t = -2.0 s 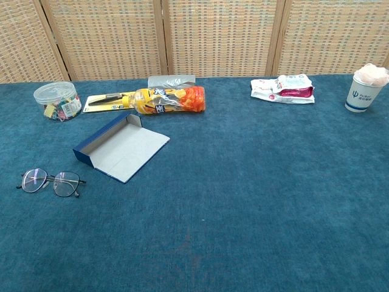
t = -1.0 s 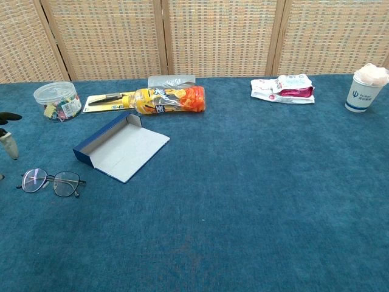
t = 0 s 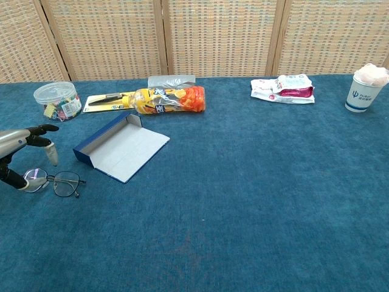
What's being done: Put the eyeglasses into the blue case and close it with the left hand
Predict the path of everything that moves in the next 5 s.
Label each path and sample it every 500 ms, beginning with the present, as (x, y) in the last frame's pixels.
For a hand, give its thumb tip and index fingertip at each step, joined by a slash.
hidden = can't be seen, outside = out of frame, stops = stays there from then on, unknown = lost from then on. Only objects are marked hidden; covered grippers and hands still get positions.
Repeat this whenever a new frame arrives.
thin-framed eyeglasses: (51, 182) (53, 182) (50, 181) (53, 160) (78, 117) (117, 113) (120, 124) (121, 130) (119, 139) stops
left robot hand: (46, 179)/(56, 165) (52, 179)/(59, 171) (50, 178)/(52, 174) (50, 158)/(51, 153) (75, 115)/(76, 110) (115, 110)/(115, 106) (122, 120)/(120, 115) (123, 125)/(121, 121) (117, 130)/(114, 120) (109, 127)/(101, 96) (103, 129)/(98, 96)

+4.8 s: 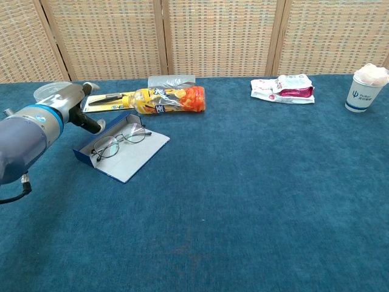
thin-framed eyeglasses: (120, 141) (120, 141) (116, 142) (101, 146) (97, 147) (97, 147) (97, 147) (100, 154) (102, 168) (100, 173) (100, 173)
blue glasses case: (120, 147) (120, 147) (115, 149) (99, 153) (95, 155) (95, 155) (95, 155) (96, 161) (95, 175) (92, 179) (92, 179)
left robot hand: (103, 121)/(98, 88) (102, 140)/(97, 108) (89, 146)/(83, 118) (54, 140)/(49, 113) (50, 116)/(57, 97) (64, 98)/(83, 86) (91, 102)/(113, 94) (112, 117)/(138, 111) (121, 130)/(155, 125) (103, 151)/(139, 118) (94, 180)/(131, 128)

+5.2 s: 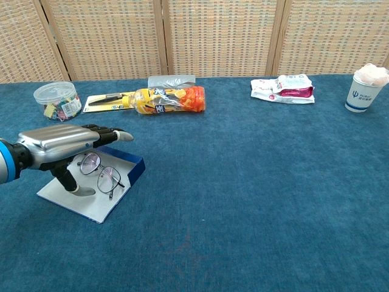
thin-framed eyeglasses: (100, 173) (101, 169) (101, 165) (101, 165) (101, 165) (101, 165) (102, 165) (106, 161) (109, 159) (97, 169) (69, 186)
blue glasses case: (92, 179) (92, 179) (92, 179) (92, 179) (92, 179) (92, 179) (93, 178) (97, 172) (103, 166) (93, 172) (63, 187)
left robot hand: (95, 192)/(133, 139) (104, 186)/(138, 134) (102, 176)/(134, 122) (86, 179)/(116, 129) (68, 198)/(90, 168) (62, 210)/(80, 186) (65, 207)/(82, 186) (66, 195)/(83, 185) (72, 181)/(85, 177) (65, 176)/(74, 177) (32, 178)/(44, 181)

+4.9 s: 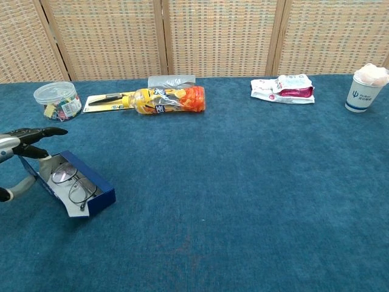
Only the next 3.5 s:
thin-framed eyeglasses: (74, 183) (51, 196) hidden hidden hidden hidden hidden hidden
blue glasses case: (67, 184) (49, 197) (54, 198) (57, 199) (58, 200) (58, 200) (55, 198) (55, 197)
left robot hand: (33, 178)/(45, 181) (27, 179)/(38, 180) (41, 181)/(60, 174) (36, 188)/(72, 143) (26, 204)/(76, 145) (42, 211)/(77, 181) (42, 209)/(82, 171) outside

